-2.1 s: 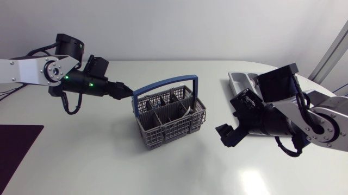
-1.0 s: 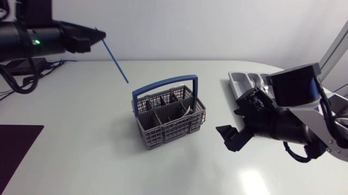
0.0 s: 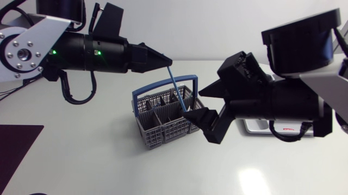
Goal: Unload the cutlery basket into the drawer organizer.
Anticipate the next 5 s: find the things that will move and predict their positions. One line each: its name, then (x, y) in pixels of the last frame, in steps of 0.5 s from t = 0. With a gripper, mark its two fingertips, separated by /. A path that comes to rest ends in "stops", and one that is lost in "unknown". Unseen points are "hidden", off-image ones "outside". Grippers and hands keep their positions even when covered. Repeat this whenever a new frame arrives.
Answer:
blue chopstick: (175, 84) (185, 91) (183, 95) (246, 90) (254, 99) (246, 111) stops
robot's left gripper: (173, 62)/(174, 62) (181, 63)/(182, 63) (168, 46)/(177, 44) (140, 45)/(155, 53) (147, 89)/(159, 106) (161, 98)/(172, 117) (158, 104)/(165, 115) (162, 108)/(168, 117) (162, 97)/(168, 106) (157, 98)/(164, 106) (159, 100)/(163, 104)
robot's right gripper: (181, 117)/(199, 95) (181, 105)/(188, 97) (185, 109)/(185, 108) (244, 98)/(245, 98) (251, 105)/(251, 105) (245, 112)/(257, 111) (242, 111)/(258, 110) (239, 109)/(254, 106) (242, 109)/(258, 106) stops

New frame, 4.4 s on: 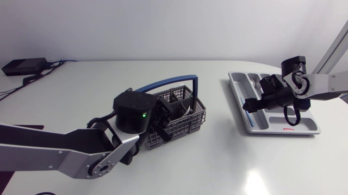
blue chopstick: hidden hidden hidden hidden hidden hidden (175, 109) (211, 105) (247, 101) (257, 107) (254, 109)
robot's left gripper: (159, 97)/(166, 105) (159, 100)/(163, 105) (160, 99)/(161, 99) (174, 76)/(174, 76) (175, 61)/(176, 62) (175, 75)/(175, 75) (175, 74)/(175, 74) (157, 52)/(164, 49) (156, 66)/(167, 68) (176, 97)/(185, 102) (190, 103)/(198, 110)
robot's right gripper: (242, 109)/(258, 106) (242, 111)/(257, 108) (240, 112)/(256, 109) (237, 113)/(252, 109) (224, 101)/(238, 93) (186, 112)/(198, 98) (170, 119)/(176, 112) (181, 124)/(182, 124) (243, 109)/(243, 109) (255, 114)/(255, 114) (254, 115)/(258, 114)

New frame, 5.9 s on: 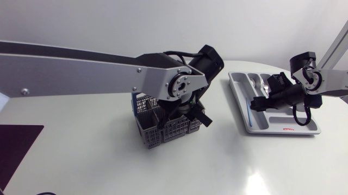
white spoon: hidden (170, 115) (186, 88) (195, 88) (195, 102) (197, 106) (238, 107) (289, 106) (295, 113) (290, 122) (287, 128)
robot's left gripper: (186, 106)/(191, 110) (185, 107)/(186, 108) (194, 73)/(194, 73) (197, 75)/(198, 75) (199, 87)/(199, 87) (197, 86)/(200, 86) (178, 67)/(191, 70) (180, 82)/(193, 91) (175, 90)/(187, 100) (168, 96)/(180, 107) (159, 107)/(169, 119)
robot's right gripper: (249, 109)/(262, 108) (248, 113)/(261, 112) (243, 108)/(257, 106) (207, 108)/(219, 96) (190, 109)/(197, 99) (190, 106)/(190, 106) (234, 108)/(234, 108) (290, 107)/(290, 107) (301, 115)/(301, 115) (292, 131)/(304, 124) (261, 118)/(279, 106)

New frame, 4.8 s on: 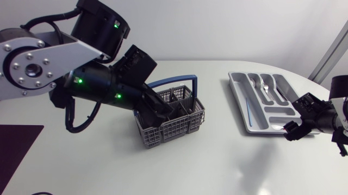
small metal fork: (190, 114) (190, 114) hidden hidden hidden (192, 103) (228, 100) (270, 110) (293, 126) stops
robot's left gripper: (162, 101)/(174, 113) (152, 122)/(161, 136) (150, 131)/(158, 146) (150, 132)/(158, 148) (150, 134)/(157, 149) (150, 136)/(158, 152) (151, 137)/(158, 153) (149, 136)/(157, 152) (149, 135)/(156, 151) (121, 103)/(132, 114) (117, 90)/(125, 94)
robot's right gripper: (283, 126)/(302, 114) (220, 113)/(233, 102) (195, 115)/(202, 111) (188, 114)/(193, 111) (188, 113)/(189, 112) (189, 109)/(189, 109) (226, 86)/(226, 86) (292, 111)/(292, 111) (291, 123)/(293, 123) (275, 115)/(291, 112) (228, 114)/(240, 106)

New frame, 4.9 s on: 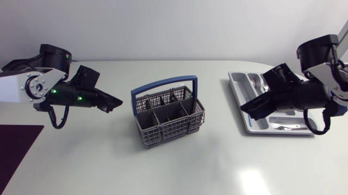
gray cutlery basket with blue handle: (169, 114) (169, 114) (170, 116) (174, 121) (174, 122) (174, 122) (172, 121) stops
pale green spoon: hidden hidden hidden (157, 101) (157, 102) (157, 102) (150, 108) (142, 116) (144, 120) stops
small metal spoon: hidden hidden hidden (160, 112) (159, 113) (159, 113) (155, 119) (151, 127) (154, 129) stops
robot's left gripper: (114, 98)/(123, 102) (134, 95)/(135, 95) (138, 117)/(138, 117) (153, 145)/(153, 145) (134, 93)/(135, 93) (146, 94)/(146, 94) (143, 106)/(144, 106) (137, 124)/(137, 124) (133, 121)/(134, 123) (125, 118)/(128, 124) (125, 119)/(128, 125)
robot's right gripper: (238, 110)/(252, 102) (206, 124)/(207, 122) (197, 113)/(198, 113) (190, 105)/(190, 105) (214, 118)/(214, 118) (203, 148)/(203, 148) (206, 132)/(206, 132) (203, 111)/(203, 111) (217, 102)/(223, 98) (186, 114)/(193, 108) (168, 120)/(174, 114)

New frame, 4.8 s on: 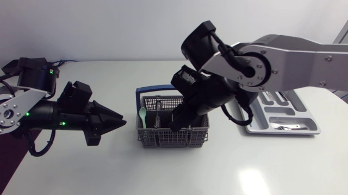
robot's left gripper: (123, 118)/(127, 124) (134, 119)/(137, 128) (143, 116)/(145, 126) (134, 121)/(136, 131) (133, 125)/(136, 134) (134, 126)/(137, 135) (141, 119)/(145, 133) (153, 119)/(156, 140) (158, 132)/(158, 143) (158, 138)/(158, 139) (147, 131)/(147, 132)
robot's right gripper: (174, 120)/(181, 114) (166, 121)/(173, 115) (165, 122)/(172, 115) (154, 127)/(161, 120) (159, 126)/(164, 121) (165, 119)/(166, 119) (168, 109)/(168, 109) (162, 123)/(162, 123) (158, 123)/(158, 123) (161, 127)/(161, 127) (173, 127)/(182, 113)

